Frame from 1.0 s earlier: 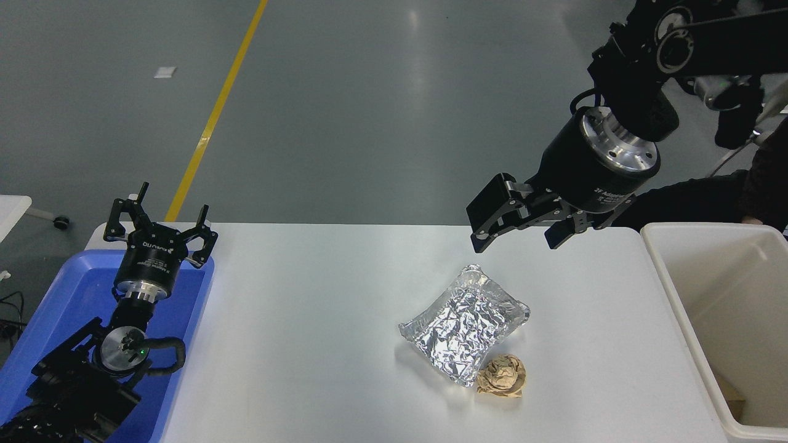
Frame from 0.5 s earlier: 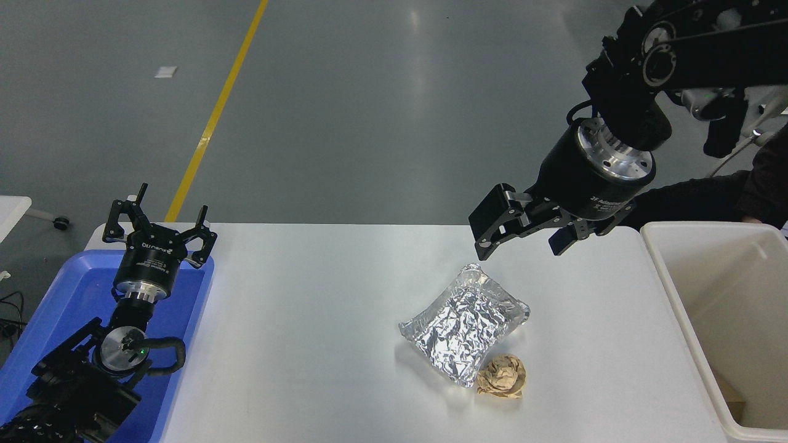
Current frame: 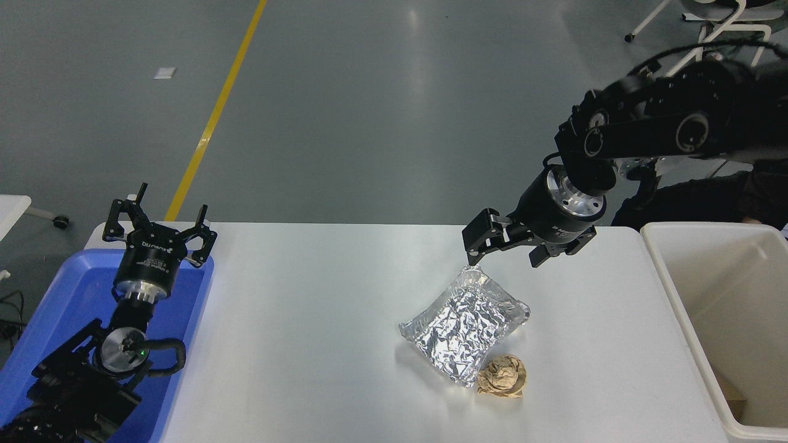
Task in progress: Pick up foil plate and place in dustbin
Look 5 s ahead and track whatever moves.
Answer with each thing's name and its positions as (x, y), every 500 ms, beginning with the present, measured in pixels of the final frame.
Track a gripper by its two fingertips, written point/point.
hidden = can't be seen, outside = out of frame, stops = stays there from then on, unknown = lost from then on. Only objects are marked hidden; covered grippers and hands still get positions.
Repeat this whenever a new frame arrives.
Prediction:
crinkled silver foil plate: (464, 325) (464, 325) (464, 325) (464, 325) (458, 312) (449, 287) (467, 240) (494, 193) (569, 188) (707, 234) (754, 271)
robot's right gripper: (474, 260)/(530, 262) (468, 272)/(516, 274) (479, 280)/(523, 280) (490, 289)/(524, 288) (503, 297)/(503, 297) (487, 278)/(487, 278) (531, 225)/(531, 225) (552, 166)/(552, 166) (708, 135)/(708, 135) outside outside

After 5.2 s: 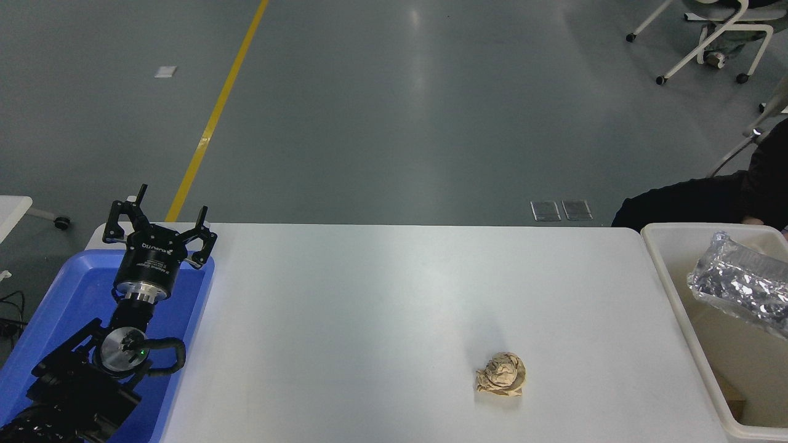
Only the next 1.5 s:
crinkled silver foil plate: (747, 284) (699, 343) hidden hidden
robot's right gripper: outside outside (715, 175)/(767, 201) (517, 193)/(571, 204)

